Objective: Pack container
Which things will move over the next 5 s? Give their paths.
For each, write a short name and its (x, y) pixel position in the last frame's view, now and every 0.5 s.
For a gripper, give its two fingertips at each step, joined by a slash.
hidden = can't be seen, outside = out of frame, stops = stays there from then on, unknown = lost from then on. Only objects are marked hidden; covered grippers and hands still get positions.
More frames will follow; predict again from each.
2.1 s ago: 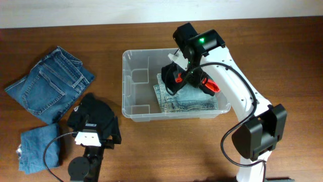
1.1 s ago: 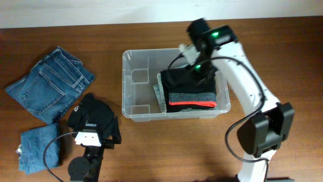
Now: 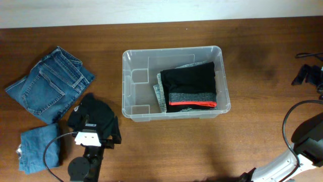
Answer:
black Nike garment: (92, 118) (92, 118) (92, 118) (92, 118) (92, 120) (92, 121) (90, 122) (95, 88) (141, 70) (148, 76) (148, 79)
robot's left gripper: (89, 116)/(116, 117) (74, 115)/(106, 116) (84, 109)/(111, 110) (79, 118)/(102, 107) (84, 126)/(102, 109) (91, 123)/(99, 115) (93, 121)/(94, 121) (95, 85)/(97, 84) (143, 63)/(146, 62) (149, 72)/(151, 72) (149, 73)/(153, 73)

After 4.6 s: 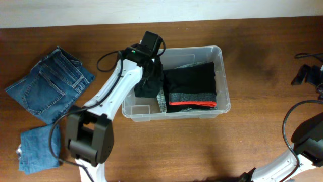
robot's left gripper: (149, 73)/(151, 73) (145, 72)/(157, 73) (143, 64)/(161, 65) (139, 61)/(158, 62) (148, 65)/(148, 65) (150, 71)/(150, 71) (146, 72)/(146, 72) (99, 73)/(101, 73) (67, 111)/(72, 107) (53, 150)/(55, 147) (38, 174)/(39, 164)

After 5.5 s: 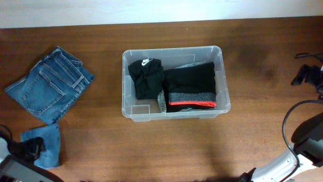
small blue garment: (40, 148) (42, 147) (42, 147) (43, 147) (50, 139) (86, 111) (123, 82) (140, 79) (145, 91) (149, 97) (149, 97)
robot's left gripper: (42, 176)/(46, 151) (52, 173)/(54, 149) (52, 165)/(53, 151) (53, 160)/(53, 160) (43, 146)/(43, 145) (40, 115)/(41, 114) (103, 77)/(104, 77) (139, 86)/(140, 86) (135, 97)/(136, 98) (147, 104)/(147, 104) (141, 103)/(148, 106)

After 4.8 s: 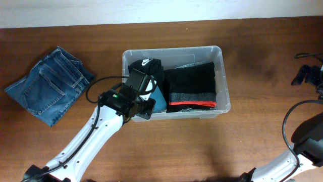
robot's left gripper: (145, 104)/(148, 106) (136, 102)/(145, 105) (129, 99)/(137, 101) (125, 94)/(141, 96) (133, 90)/(136, 90) (127, 87)/(143, 89) (135, 88)/(137, 88) (139, 94)/(141, 94) (140, 98)/(140, 98) (143, 75)/(143, 75) (144, 99)/(144, 99)

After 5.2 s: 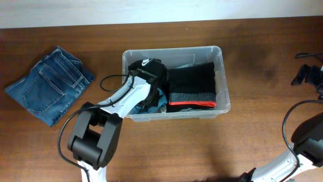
robot's left gripper: (143, 102)/(145, 103) (135, 87)/(160, 90) (144, 99)/(144, 99) (143, 112)/(143, 112) (148, 84)/(151, 84) (150, 97)/(150, 97) (155, 69)/(156, 69) (175, 76)/(175, 76) (187, 99)/(187, 99) (171, 72)/(171, 72) (148, 81)/(148, 81)

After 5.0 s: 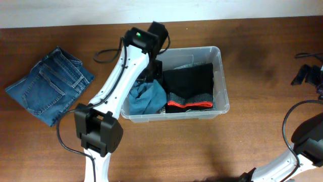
robot's left gripper: (148, 81)/(148, 81) (147, 100)/(147, 100) (145, 76)/(148, 76) (62, 79)/(86, 66) (53, 108)/(73, 91) (59, 117)/(78, 100) stops

